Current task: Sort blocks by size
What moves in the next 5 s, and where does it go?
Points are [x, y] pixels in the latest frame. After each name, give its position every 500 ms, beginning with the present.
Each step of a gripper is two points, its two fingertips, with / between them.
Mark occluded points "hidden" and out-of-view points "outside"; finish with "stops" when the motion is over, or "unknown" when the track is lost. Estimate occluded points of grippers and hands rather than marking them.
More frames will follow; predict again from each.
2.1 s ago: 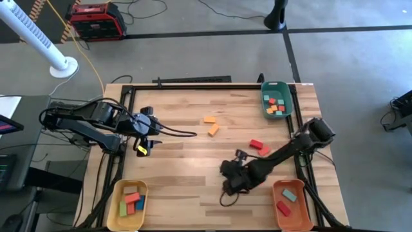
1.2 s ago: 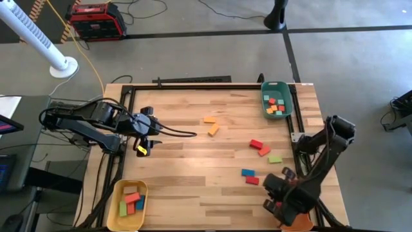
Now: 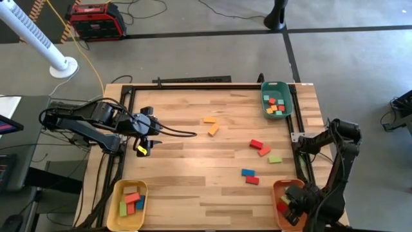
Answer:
red block: [252, 180] [252, 180] [252, 180] [252, 180] [252, 180] [252, 180] [250, 181] [248, 183] hidden [293, 220] [292, 218]
robot's right gripper: [289, 204]/[294, 198] [274, 191]/[278, 184] [254, 183]/[258, 174] [254, 186]/[258, 175] [256, 187]/[258, 176] [255, 186]/[256, 176] [253, 184]/[254, 178] [259, 191]/[260, 184] [290, 206]/[294, 199] [296, 214]/[301, 207] [294, 211]/[303, 202]

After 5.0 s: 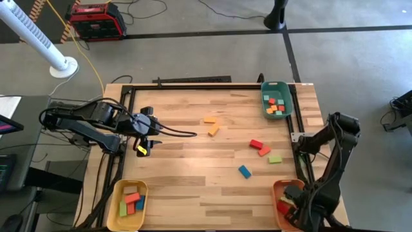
robot's right gripper: [294, 211]/[303, 202] [274, 193]/[281, 183] [247, 173]/[255, 165] [241, 172]/[248, 163] [240, 173]/[246, 165] [242, 173]/[245, 168] [253, 178]/[257, 172] [277, 183]/[281, 177] [284, 190]/[289, 185] [289, 192]/[294, 187] [287, 193]/[295, 187]

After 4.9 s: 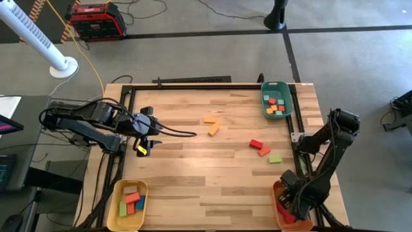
red block: [256, 144] [256, 144] [256, 144] [256, 144] hidden hidden hidden [245, 149] [223, 161] stops
robot's left gripper: [163, 129]/[162, 142] [163, 129]/[162, 142] [166, 129]/[164, 141] [173, 128]/[172, 140] [175, 127]/[174, 139] [174, 137]/[173, 148] [177, 139]/[176, 150] [170, 145]/[169, 156] [170, 150]/[168, 162] [188, 157]/[185, 168] [212, 157]/[208, 167]
robot's right gripper: [288, 193]/[295, 188] [288, 192]/[296, 186] [286, 185]/[294, 178] [266, 165]/[272, 157] [256, 146]/[261, 138] [255, 144]/[259, 137] [257, 146]/[260, 139] [245, 152]/[248, 146] [218, 155]/[219, 151] [240, 171]/[241, 166] [245, 188]/[246, 182]

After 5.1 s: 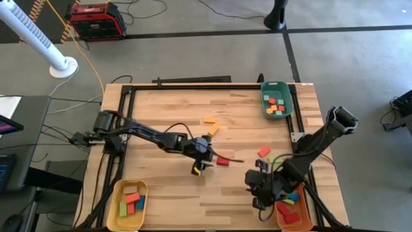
red block: [223, 161] [231, 161] [231, 161] [214, 161] [195, 161] hidden [194, 159] hidden hidden hidden hidden
robot's left gripper: [216, 155]/[213, 166] [229, 160]/[226, 170] [226, 163]/[224, 168] [210, 162]/[207, 167] [196, 158]/[194, 164] [195, 152]/[193, 164] [195, 153]/[194, 162] [183, 159]/[182, 163] [150, 172]/[149, 177] [128, 193]/[128, 200] [128, 197]/[129, 205]
robot's right gripper: [246, 190]/[247, 184] [251, 194]/[252, 187] [251, 193]/[252, 187] [252, 195]/[253, 188] [251, 194]/[252, 187] [251, 195]/[252, 188] [251, 195]/[252, 188] [249, 192]/[249, 185] [241, 181]/[242, 174] [232, 175]/[232, 168] [230, 174]/[231, 167]

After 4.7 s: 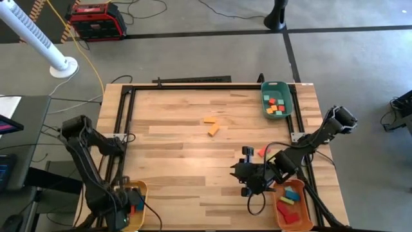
orange block: [213, 130] [213, 130] [213, 130] [213, 130] [213, 130] [213, 130] [213, 130] [213, 130] hidden hidden [159, 166]
robot's left gripper: [128, 198]/[128, 204] [128, 196]/[129, 205] [136, 183]/[137, 195] [170, 137]/[174, 147] [193, 122]/[198, 132] [203, 122]/[209, 133] [209, 124]/[216, 136] [209, 121]/[217, 132] [214, 129]/[216, 134] [193, 140]/[193, 145] [163, 162]/[163, 168]
robot's right gripper: [231, 174]/[231, 167] [230, 174]/[231, 167] [230, 174]/[231, 167] [234, 176]/[235, 170] [240, 184]/[241, 177] [241, 184]/[242, 178] [241, 184]/[242, 177] [242, 185]/[243, 178] [242, 185]/[242, 178] [240, 182]/[241, 175] [231, 160]/[233, 154]

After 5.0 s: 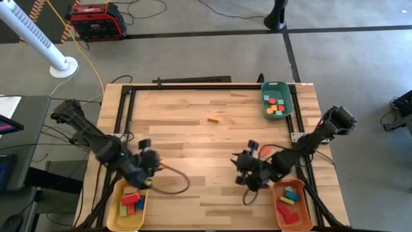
red block: [131, 198] [131, 198] [130, 206] [129, 214] [128, 220] stops
orange block: [159, 166] [140, 183] [137, 186] [135, 189] [133, 197] [134, 206] stops
orange block: [213, 119] [213, 119] [213, 119] [213, 119] [213, 119] [211, 120] [210, 121] [209, 123] [208, 126] stops
robot's left gripper: [163, 162]/[163, 168] [139, 180]/[139, 186] [132, 195]/[131, 202] [131, 197]/[131, 203] [130, 196]/[131, 208] [133, 197]/[134, 211] stops
robot's right gripper: [231, 160]/[233, 154] [220, 147]/[222, 141] [212, 134]/[216, 125] [211, 118]/[216, 110] [212, 122]/[215, 114] [211, 126]/[213, 119] [210, 128]/[213, 120] [209, 129]/[212, 120] [207, 132]/[210, 122] [208, 131]/[210, 126] [209, 133]/[210, 127]

